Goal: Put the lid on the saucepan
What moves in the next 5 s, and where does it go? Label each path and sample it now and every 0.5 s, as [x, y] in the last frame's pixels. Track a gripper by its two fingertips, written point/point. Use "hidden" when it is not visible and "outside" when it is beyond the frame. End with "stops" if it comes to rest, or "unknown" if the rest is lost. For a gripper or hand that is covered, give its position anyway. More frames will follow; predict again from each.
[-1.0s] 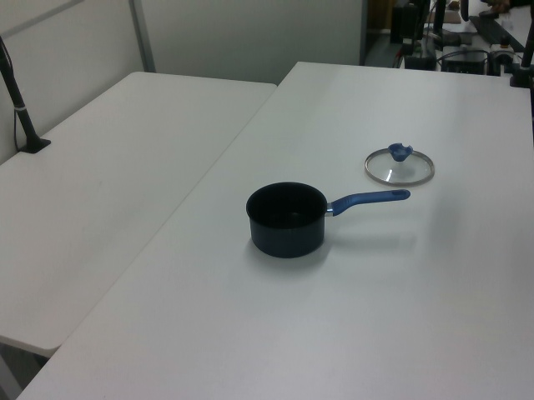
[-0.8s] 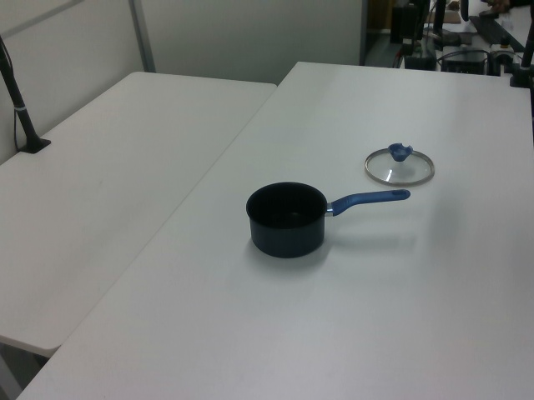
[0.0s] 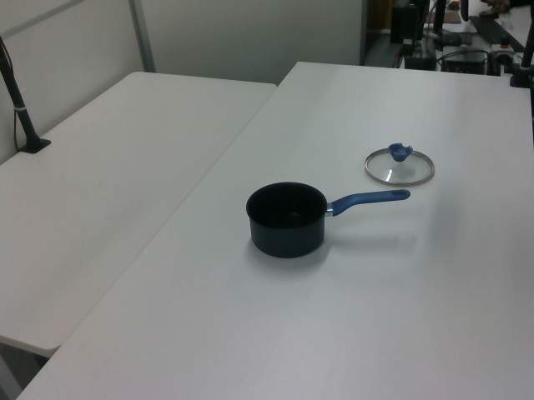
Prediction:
glass lid with blue knob: [400, 166] [400, 166] [400, 166] [400, 166] [400, 166] [395, 155] [369, 142] [322, 164] [292, 183] [284, 196] [284, 199]
robot gripper: outside [416, 89]/[412, 69] [400, 137]/[409, 117] [397, 152]/[410, 132] [394, 161]/[407, 144] [389, 150]/[400, 138] [363, 136]/[376, 125] [315, 157]/[333, 146] [286, 176]/[306, 165] [276, 192]/[299, 179] [277, 157]/[311, 144]

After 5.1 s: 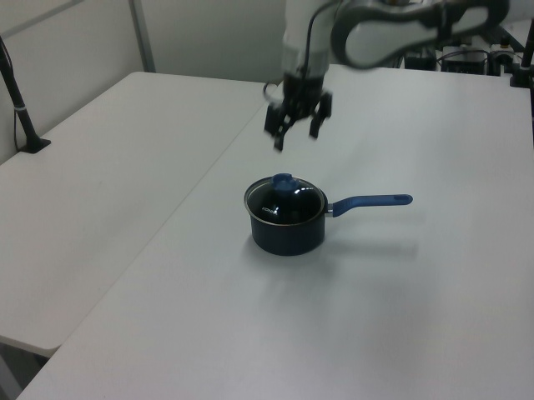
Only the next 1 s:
robot gripper: [278, 150]/[314, 138] [355, 88]/[386, 72] [420, 54]/[435, 37]

